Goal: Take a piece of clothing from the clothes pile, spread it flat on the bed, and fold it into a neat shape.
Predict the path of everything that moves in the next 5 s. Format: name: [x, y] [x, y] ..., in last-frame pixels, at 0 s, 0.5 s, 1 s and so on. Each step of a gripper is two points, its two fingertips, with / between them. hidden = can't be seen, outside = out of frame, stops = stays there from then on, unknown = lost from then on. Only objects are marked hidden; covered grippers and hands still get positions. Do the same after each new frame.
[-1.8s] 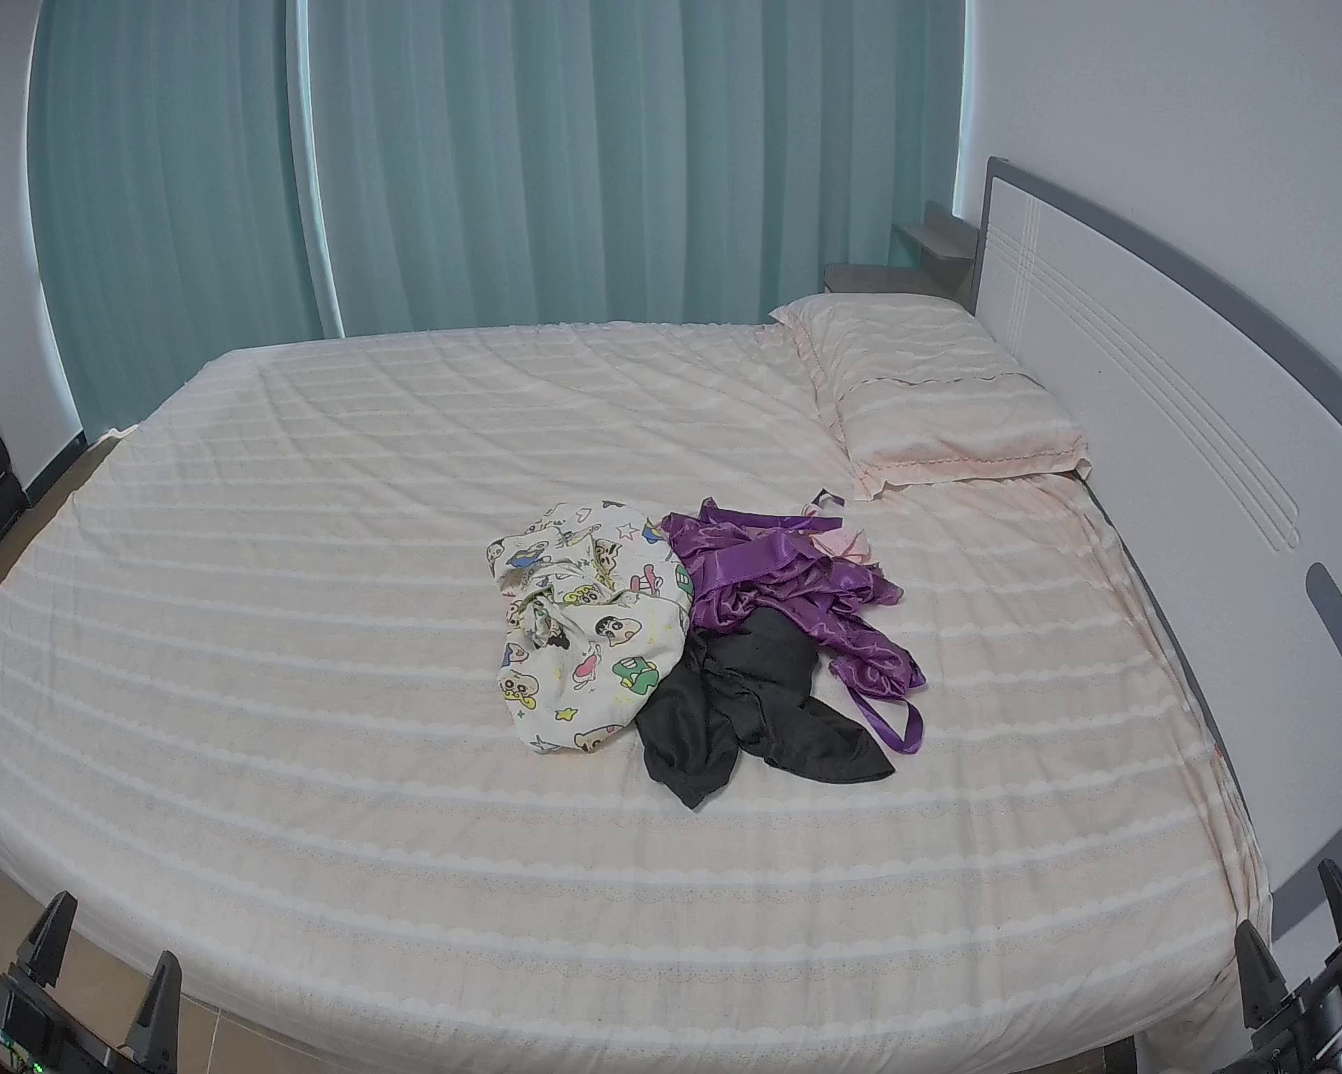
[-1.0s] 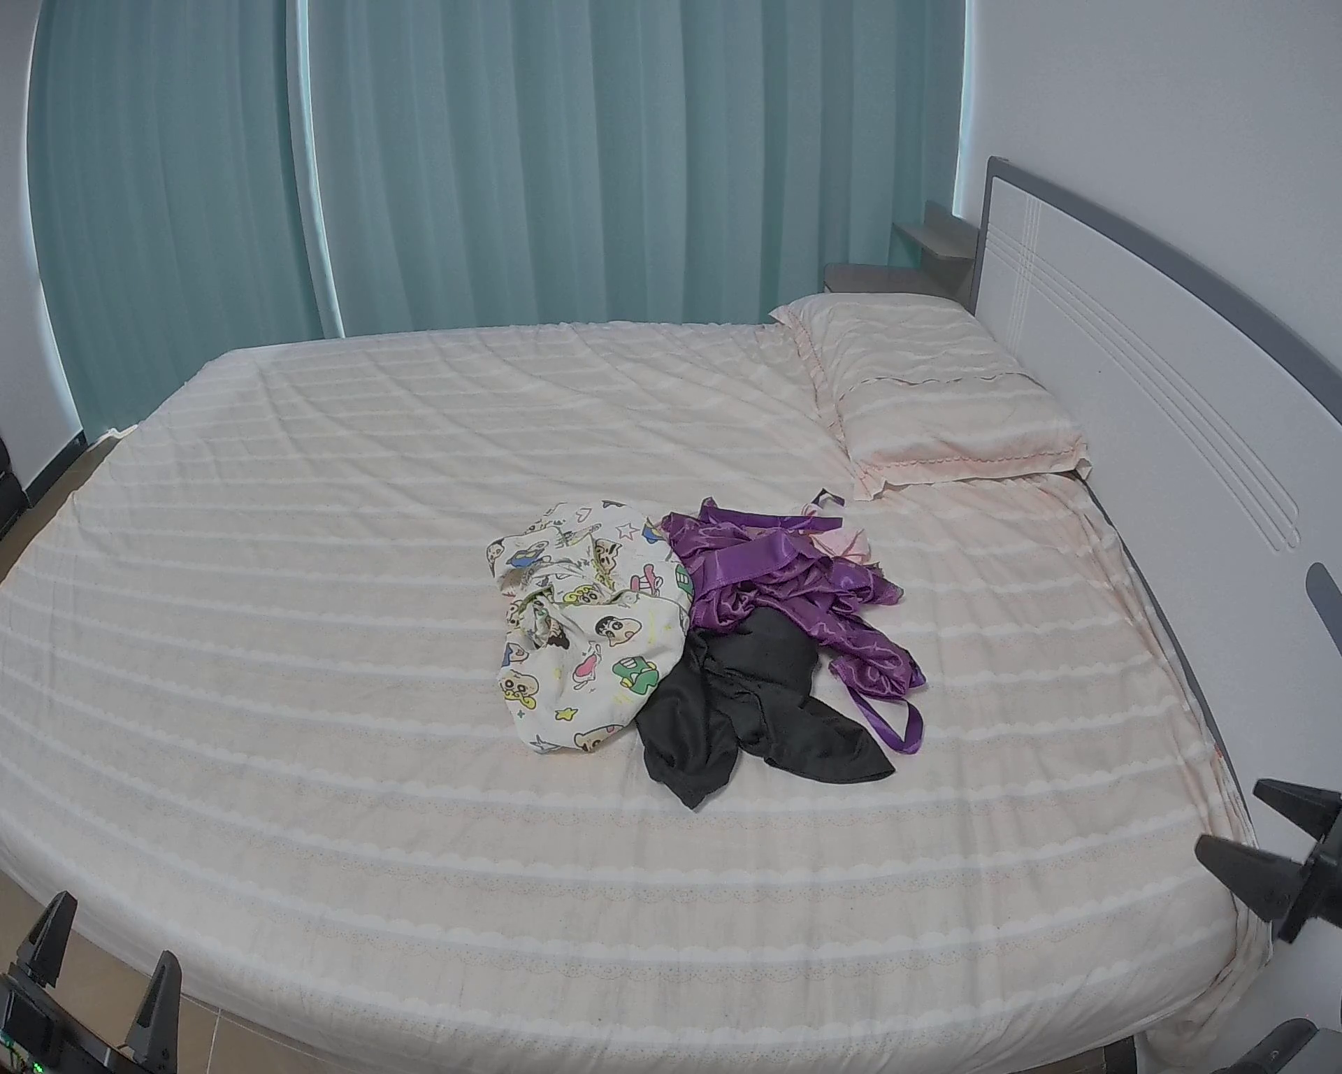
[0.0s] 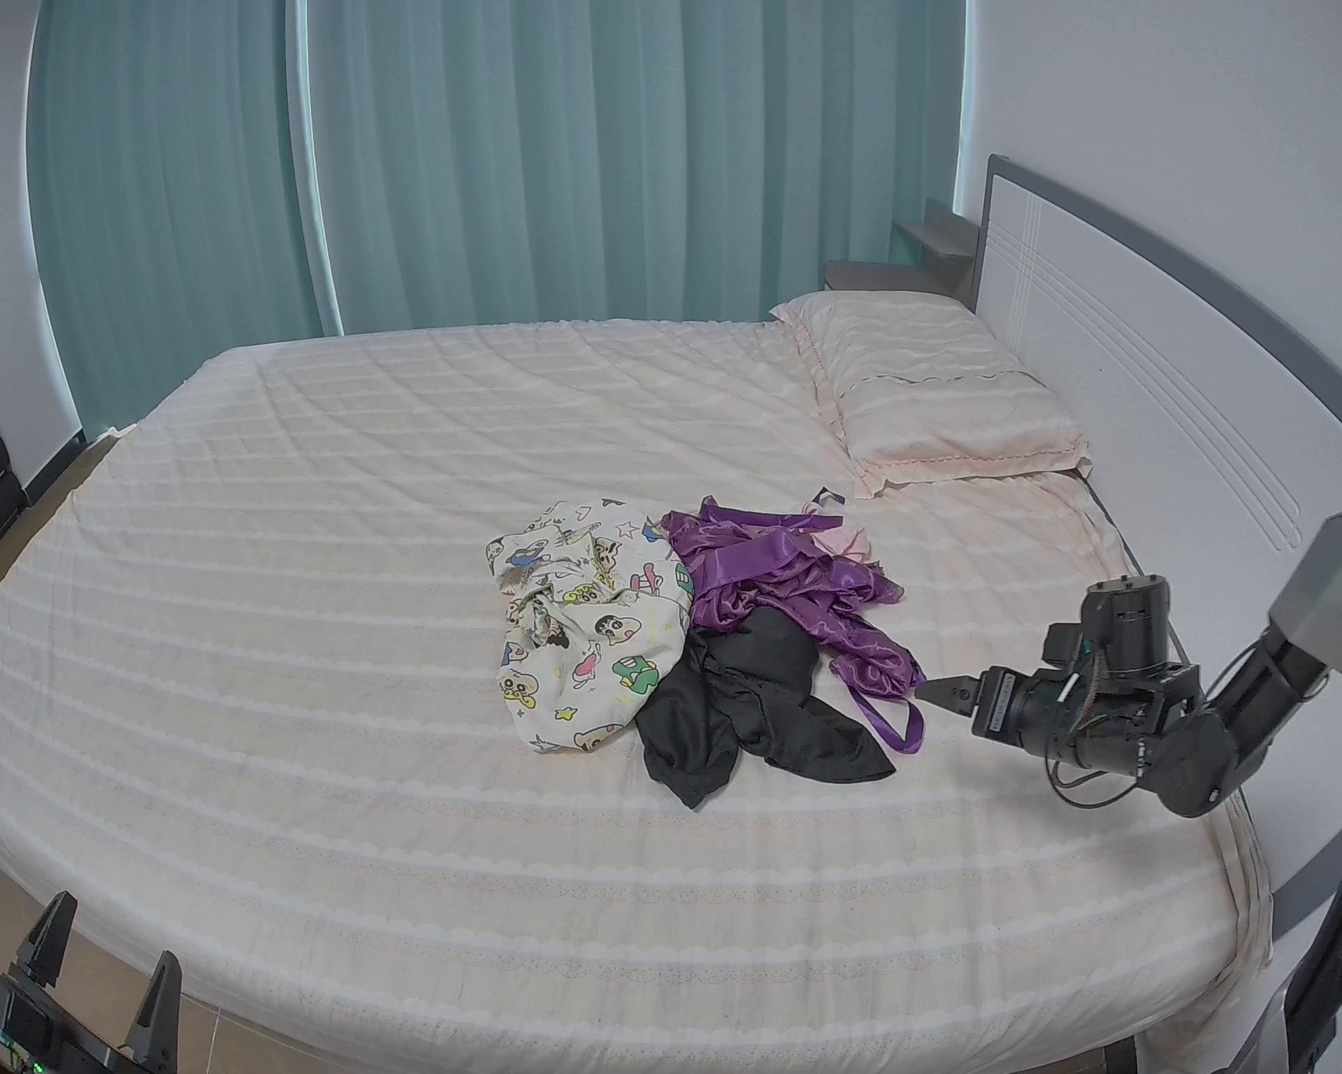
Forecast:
robot's left gripper: [70, 896]/[168, 953] [70, 896]/[168, 953] [70, 896]/[167, 953] [70, 896]/[168, 953] [70, 896]/[168, 953] [70, 896]/[168, 953] [70, 896]/[168, 953] [70, 896]/[168, 953] [72, 898]/[165, 951] [28, 822]/[101, 870] [205, 851]/[297, 910]
robot's right gripper: [920, 687]/[994, 712] [855, 718]/[930, 741] [828, 722]/[903, 744] [826, 714]/[906, 730] [819, 743]/[901, 757] [786, 745]/[869, 756] [803, 745]/[811, 746] [831, 776]/[837, 777] [851, 760]/[856, 764] stops

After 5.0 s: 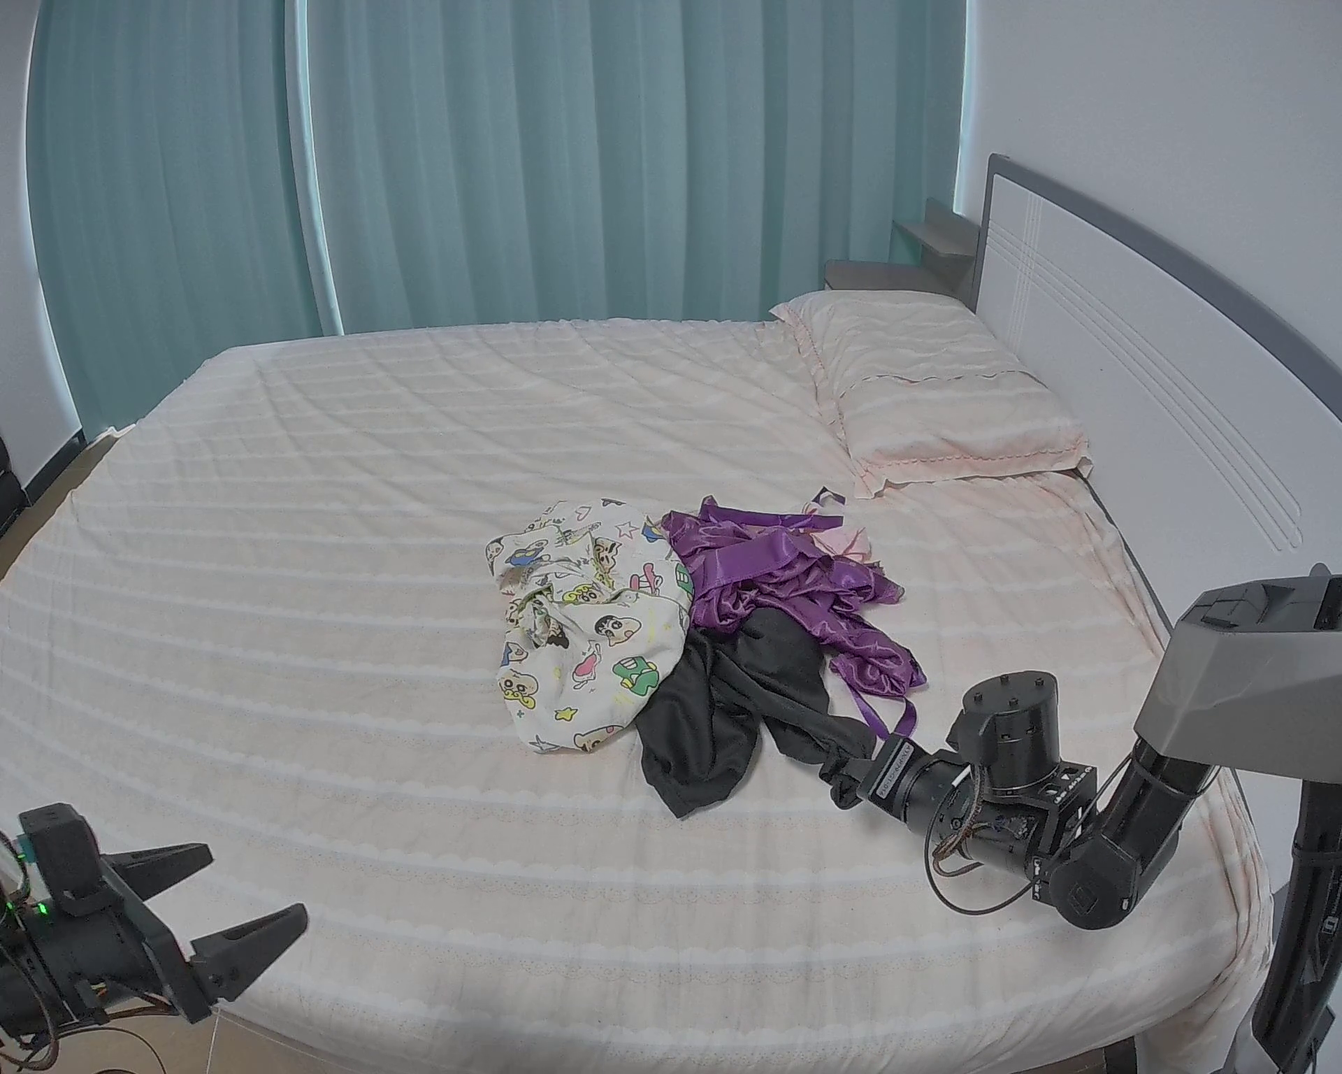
black T-shirt: [747, 711] [747, 711] [747, 711] [747, 711] [747, 711] [747, 712] [748, 710] [746, 702] [744, 695] [729, 693] [700, 713]
robot's left gripper: [205, 851]/[297, 910] [336, 845]/[437, 885] [444, 838]/[548, 845] [509, 798]/[610, 781] [570, 790]/[664, 771] [643, 783]/[734, 766] [654, 771]/[745, 754] [675, 785]/[682, 784] [646, 726]/[652, 723] [543, 552]/[550, 546] [417, 554]/[421, 547]
robot's right gripper: [853, 764]/[857, 767] [854, 769]/[858, 772] [853, 772]/[857, 776] [852, 772]/[857, 775] [853, 771]/[857, 774] [854, 769]/[858, 772] [851, 772]/[855, 775] [849, 769]/[854, 772] [850, 758]/[855, 760] [925, 545]/[928, 549] [962, 522]/[963, 527]

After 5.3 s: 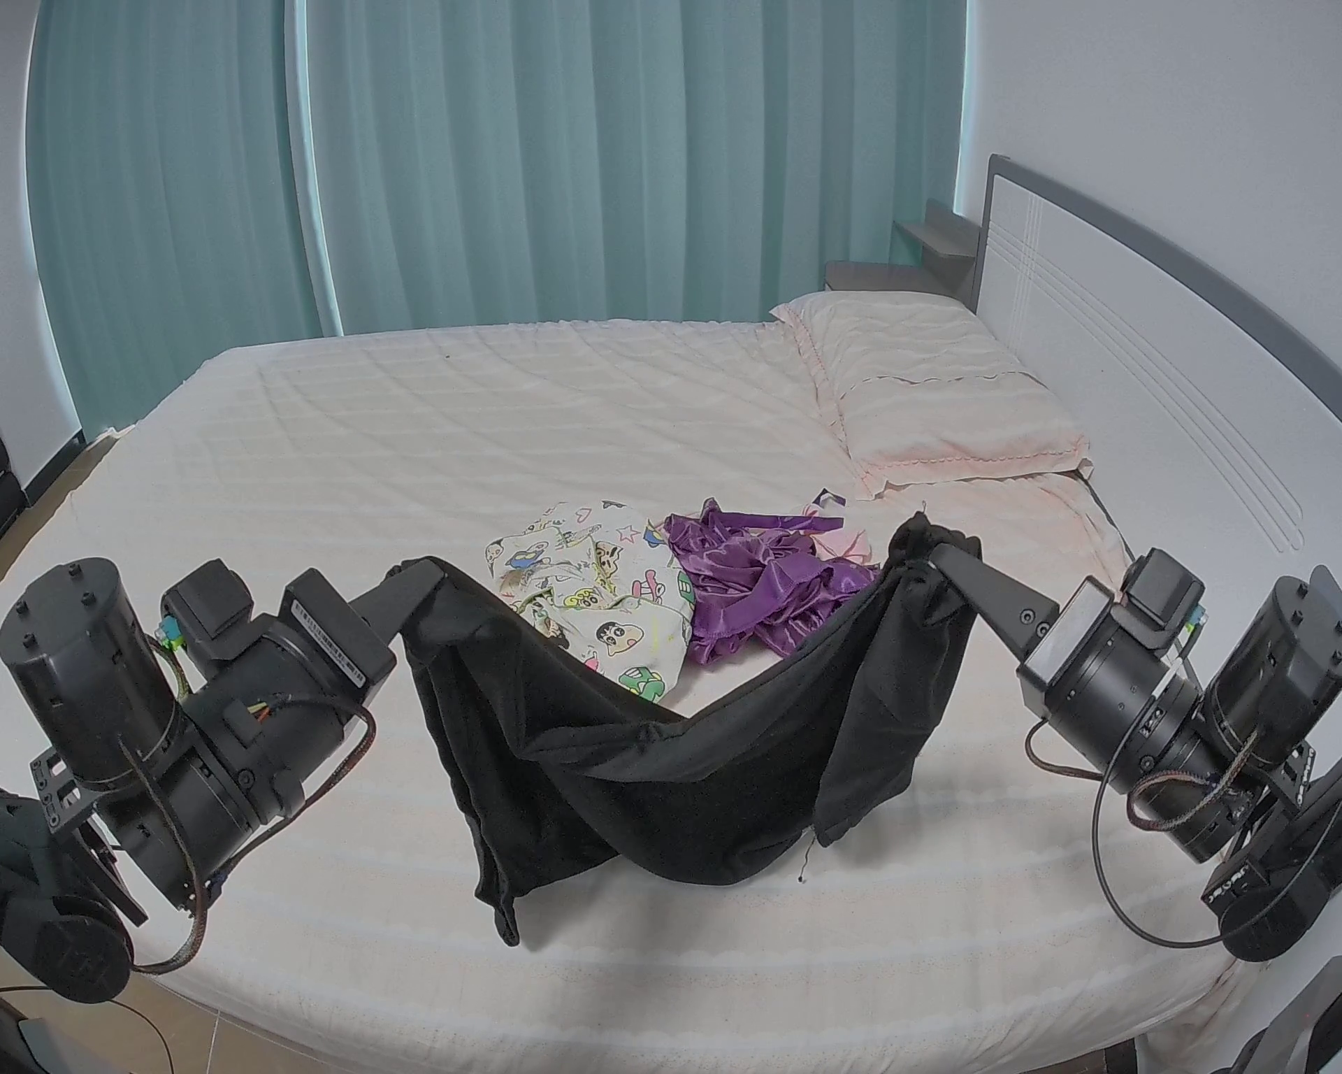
black T-shirt: [688, 738] [699, 754] [711, 769] [714, 772] [719, 772] [728, 775] [732, 787] [734, 796] [732, 799] [732, 801] [742, 810]
robot's left gripper: [428, 579]/[432, 573] [500, 675]/[506, 670] [519, 714]/[525, 710] [516, 724]/[521, 720] [510, 719]/[515, 714] [507, 717]/[512, 713] [500, 708]/[505, 704] [497, 705]/[502, 700] [493, 700]/[498, 695] [492, 699]/[497, 694] [505, 714]/[510, 709]
robot's right gripper: [942, 553]/[944, 557] [899, 624]/[902, 627] [895, 639]/[898, 642] [895, 644]/[898, 647] [893, 645]/[896, 648] [891, 655]/[894, 657] [894, 653]/[897, 656] [897, 649]/[900, 651] [897, 647]/[901, 650] [904, 646]/[907, 648] [922, 658]/[925, 660]

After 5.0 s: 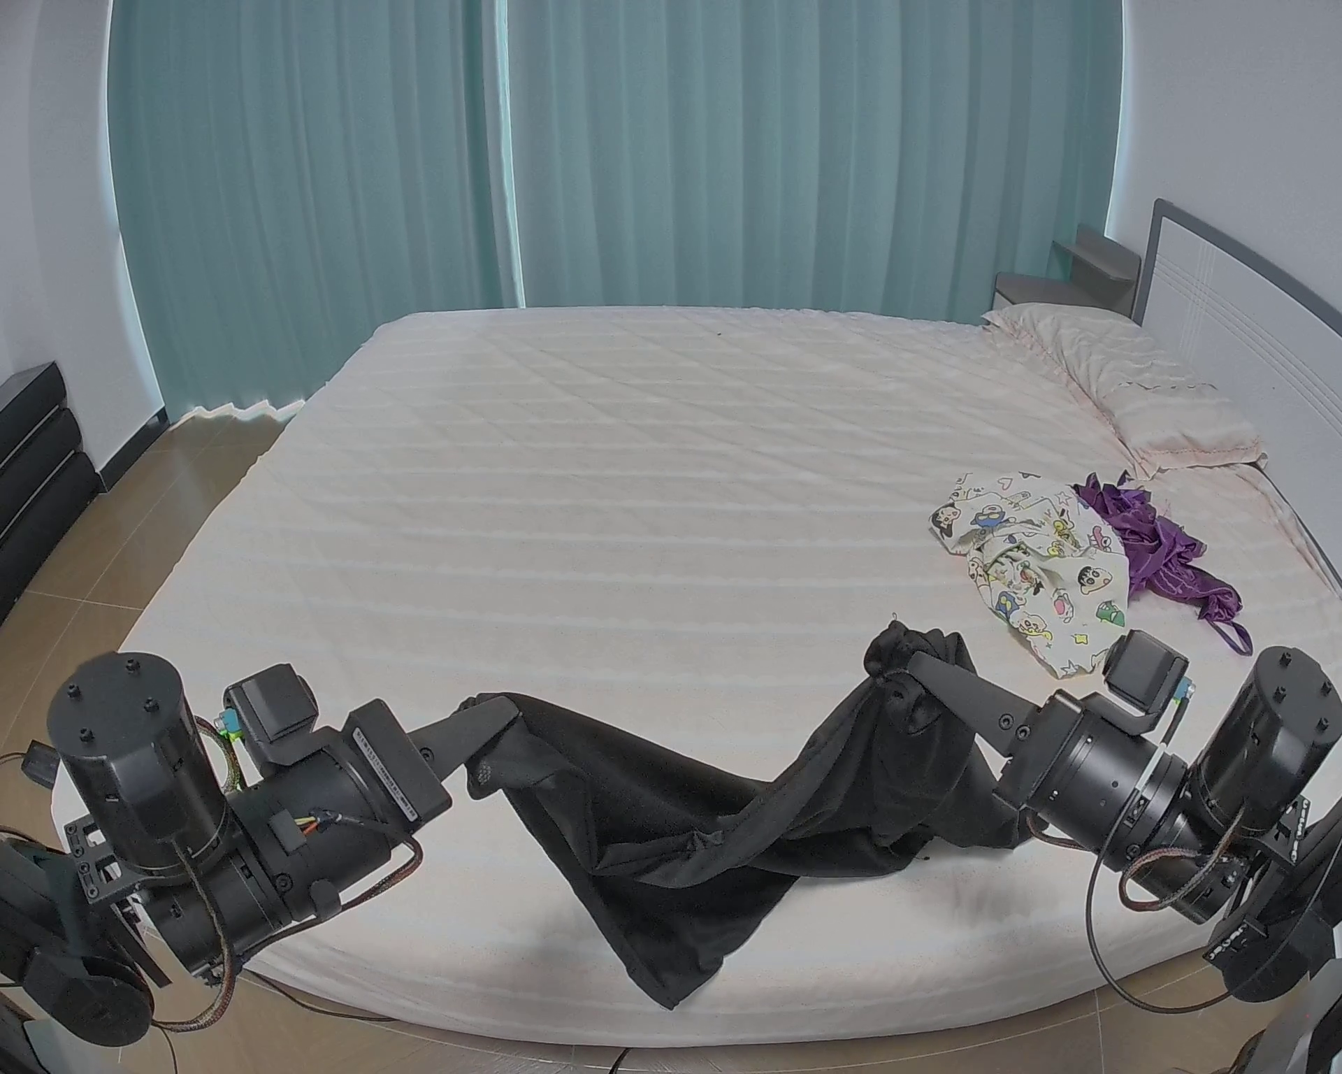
black T-shirt: [742, 810] [740, 780] [779, 773] [802, 736] [811, 733] [817, 771] [822, 801] [822, 807] [816, 819] [814, 837] [814, 841]
robot's left gripper: [505, 714]/[510, 709] [474, 684]/[478, 678] [414, 622]/[417, 616] [475, 609]/[480, 602] [547, 614]/[553, 608] [559, 595]/[565, 589] [577, 615]/[582, 610] [582, 633]/[587, 629] [556, 657]/[600, 611] [505, 671]/[565, 603] [476, 719]/[539, 638]
robot's right gripper: [922, 658]/[925, 660] [1006, 628]/[1006, 628] [1114, 474]/[1113, 478] [1108, 362]/[1109, 368] [1053, 408]/[1056, 413] [1031, 414]/[1034, 418] [993, 462]/[996, 466] [964, 466]/[967, 469] [915, 509]/[941, 531] [939, 554]/[993, 601] [913, 648]/[975, 688]

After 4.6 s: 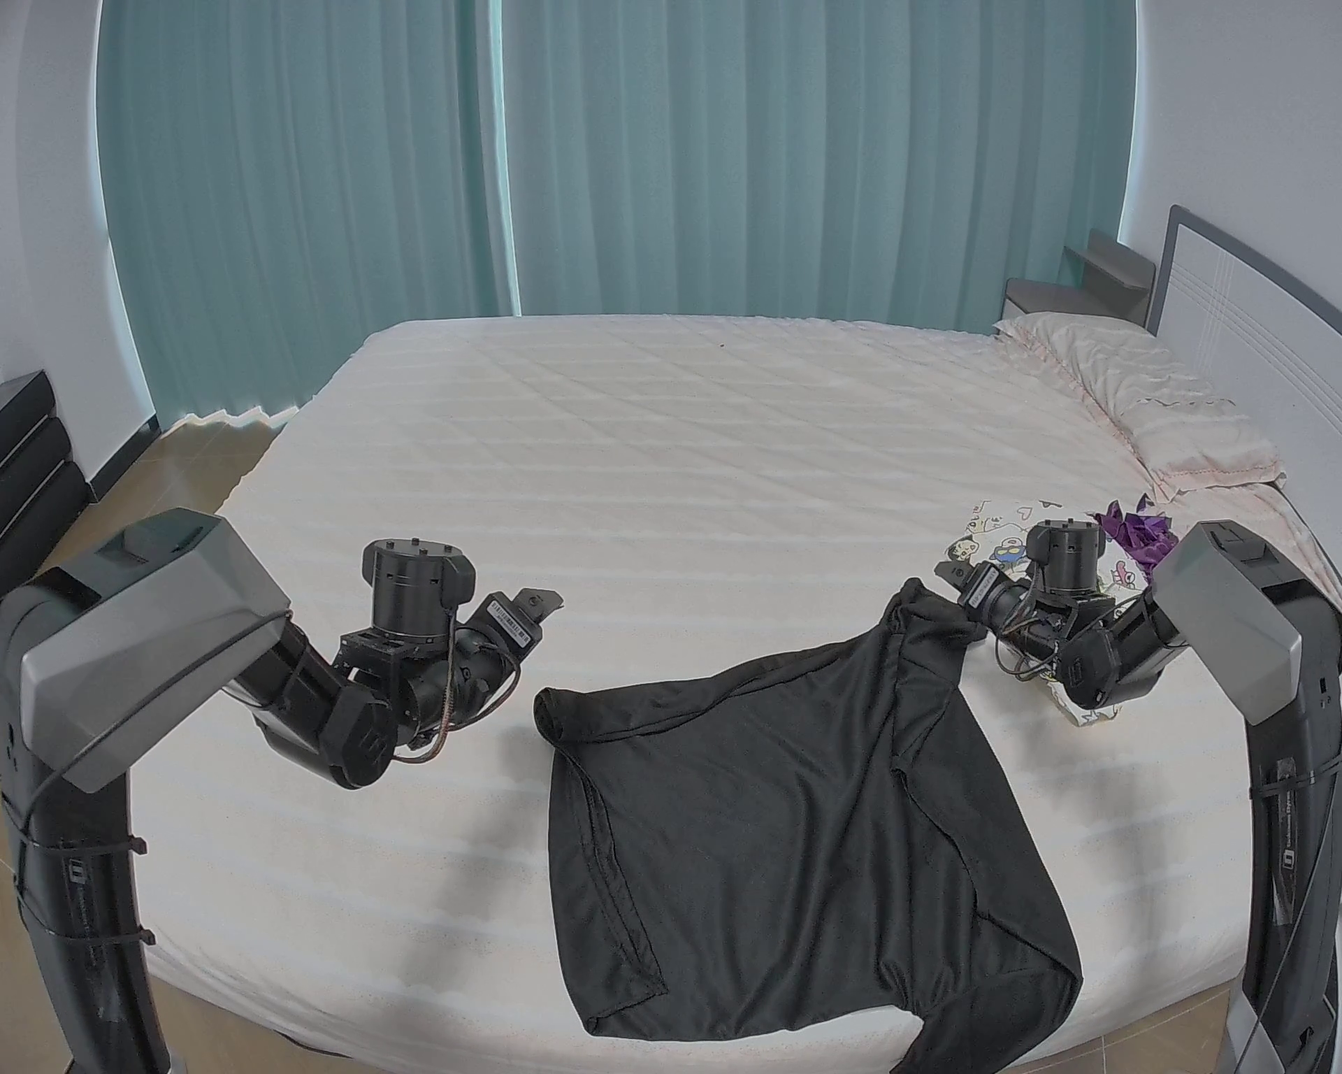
black T-shirt: [814, 841] [814, 841] [814, 841] [815, 840] [819, 836] [820, 835] [820, 835] [820, 823] [820, 812] stops
robot's left gripper: [495, 674]/[555, 603] [468, 741]/[529, 657] [464, 770]/[516, 676] [462, 777]/[512, 685] [464, 786]/[515, 695] [465, 798]/[518, 709] [480, 823]/[533, 736] [495, 856]/[552, 772] [502, 874]/[562, 794] stops
robot's right gripper: [943, 570]/[998, 616] [901, 666]/[966, 704] [877, 719]/[948, 751] [918, 739]/[922, 741] [1014, 666]/[1017, 668] [1035, 647]/[1078, 681] [1048, 680]/[1101, 721] [1033, 788]/[1097, 810] [994, 813]/[1068, 822] [1026, 828]/[1031, 828] [1080, 804]/[1090, 806]

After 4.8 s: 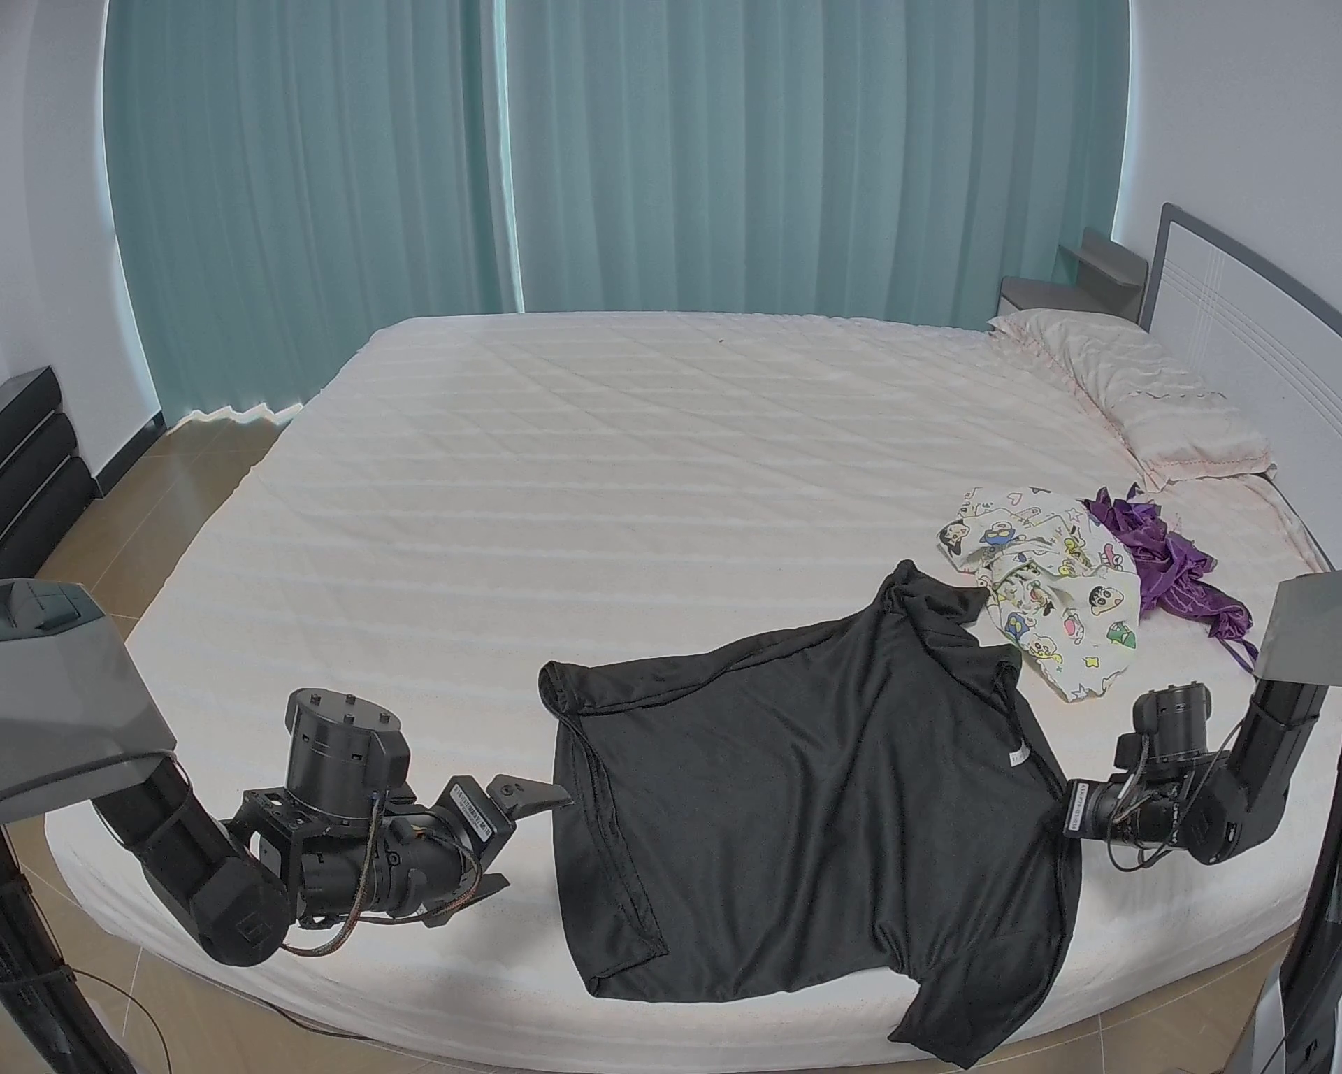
black T-shirt: [822, 810] [823, 809] [825, 808] [814, 810] [750, 814] [730, 824] stops
robot's left gripper: [503, 877]/[564, 798] [504, 885]/[567, 809] [510, 891]/[574, 815] [524, 901]/[591, 827] [517, 893]/[585, 822] [472, 824]/[551, 771] [516, 868]/[607, 830] [465, 900]/[561, 876] [371, 891]/[464, 869] [360, 886]/[451, 860] [386, 935]/[488, 934]
robot's right gripper: [1065, 808]/[1069, 809] [1076, 783]/[1136, 805] [1047, 753]/[1096, 801] [1034, 761]/[1085, 808] [1029, 775]/[1080, 820] [1010, 793]/[1065, 835] [1009, 799]/[1064, 839] stops

